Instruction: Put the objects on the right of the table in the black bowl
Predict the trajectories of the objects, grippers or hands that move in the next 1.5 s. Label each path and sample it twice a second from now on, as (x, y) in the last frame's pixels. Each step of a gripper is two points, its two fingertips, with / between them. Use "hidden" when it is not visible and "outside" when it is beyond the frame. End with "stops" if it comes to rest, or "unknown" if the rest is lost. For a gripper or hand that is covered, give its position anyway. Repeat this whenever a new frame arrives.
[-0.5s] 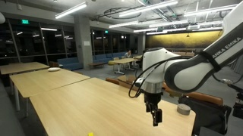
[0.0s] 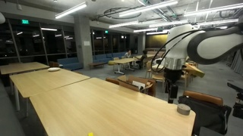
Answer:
gripper: (167, 93)/(170, 102) (183, 82)/(183, 89) (202, 85)/(202, 91) (209, 87)/(208, 94)

